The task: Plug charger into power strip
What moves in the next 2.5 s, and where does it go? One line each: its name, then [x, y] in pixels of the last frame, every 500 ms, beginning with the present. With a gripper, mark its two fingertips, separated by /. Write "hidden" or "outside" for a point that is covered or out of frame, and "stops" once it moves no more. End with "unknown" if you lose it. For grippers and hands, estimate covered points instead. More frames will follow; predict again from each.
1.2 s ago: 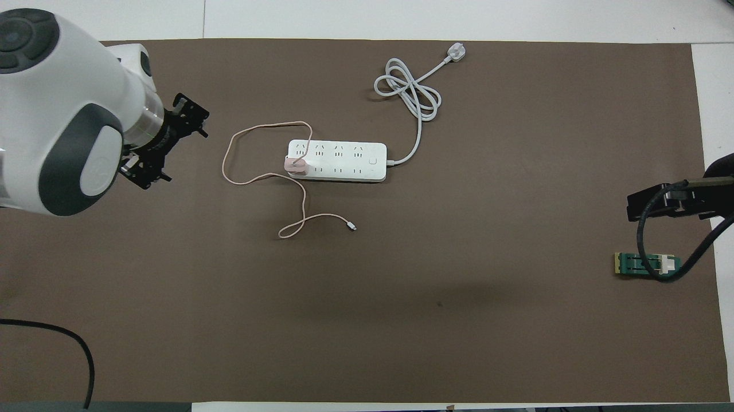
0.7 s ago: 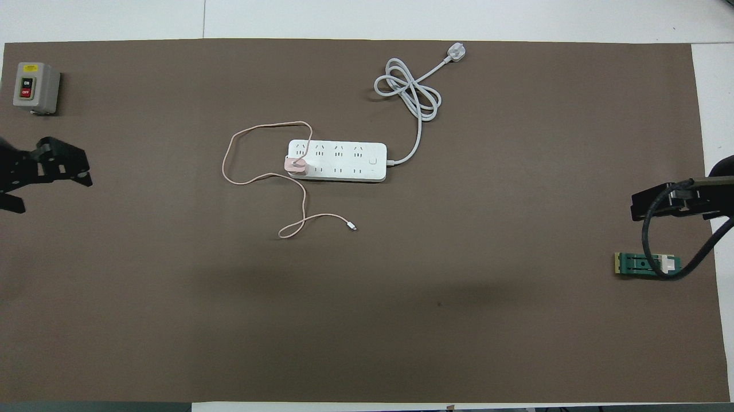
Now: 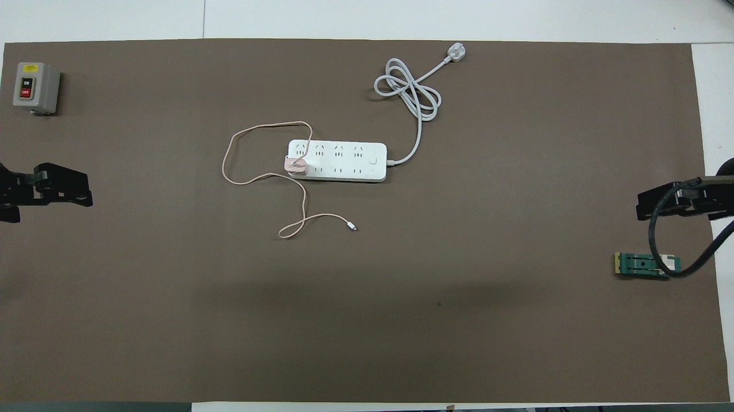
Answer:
robot's left gripper: [85, 199]/[16, 214] [105, 199]/[39, 207] [122, 183]/[58, 187] [122, 182]/[59, 187] [129, 192]/[66, 196] [134, 192]/[72, 198]

